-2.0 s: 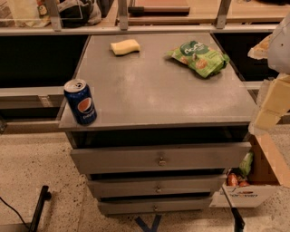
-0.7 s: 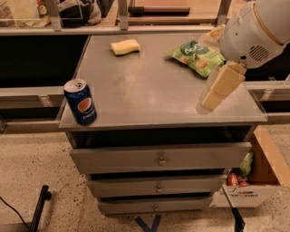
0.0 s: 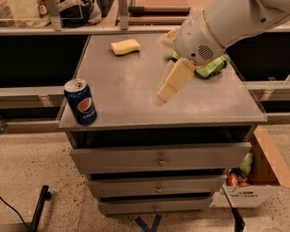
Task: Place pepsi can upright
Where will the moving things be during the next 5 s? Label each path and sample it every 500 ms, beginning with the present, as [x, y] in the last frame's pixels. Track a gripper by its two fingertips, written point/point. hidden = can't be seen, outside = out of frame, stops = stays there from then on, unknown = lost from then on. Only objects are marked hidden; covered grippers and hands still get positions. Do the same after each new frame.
blue Pepsi can: [81, 102] [81, 102] [81, 102] [81, 102] [81, 102] [81, 102] [81, 102] [81, 102] [81, 102] [79, 101] [80, 96]
robot gripper with yellow fingers: [157, 102]/[159, 41] [137, 106]/[137, 51] [122, 110]/[124, 56] [122, 112]/[126, 63] [119, 113]/[124, 67] [109, 117]/[111, 71] [101, 121]/[101, 75] [94, 124]/[94, 81] [88, 127]/[87, 87] [82, 121]/[84, 93] [80, 114]/[84, 90]

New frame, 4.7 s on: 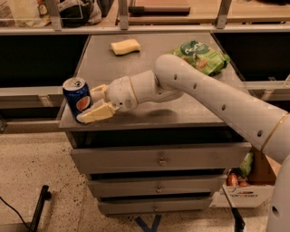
blue Pepsi can: [79, 100] [80, 93] [83, 83] [86, 71] [87, 67] [87, 67] [86, 68] [87, 70] [91, 73] [95, 74] [94, 73]
robot gripper with yellow fingers: [79, 119]/[83, 95] [80, 112]/[84, 88] [83, 101]/[87, 77] [87, 89]/[90, 65] [88, 86]/[90, 59] [90, 86]/[88, 55] [90, 86]/[85, 54] [91, 87]/[84, 55] [96, 87]/[86, 56] [99, 83]/[87, 55] [97, 80]/[83, 56]

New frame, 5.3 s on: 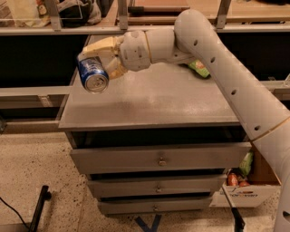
blue Pepsi can: [92, 73] [93, 76] [92, 76] [91, 75] [89, 75] [91, 77] [92, 79] [93, 80] [96, 82] [104, 84] [111, 87]
robot gripper with yellow fingers: [96, 79]/[79, 57] [96, 80]/[79, 58] [96, 81]/[78, 59] [93, 77]/[76, 58] [91, 74]/[75, 59] [92, 76]/[77, 62] [94, 78]/[78, 64] [95, 80]/[79, 65] [97, 82]/[82, 67] [107, 85]/[93, 68] [114, 87]/[101, 71]

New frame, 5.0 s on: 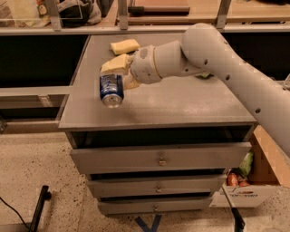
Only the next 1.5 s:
blue Pepsi can: [111, 87] [102, 90] [79, 102] [71, 103]
robot gripper with yellow fingers: [114, 87]/[101, 71] [118, 91]/[97, 66] [130, 97]/[90, 52] [130, 97]/[90, 52]

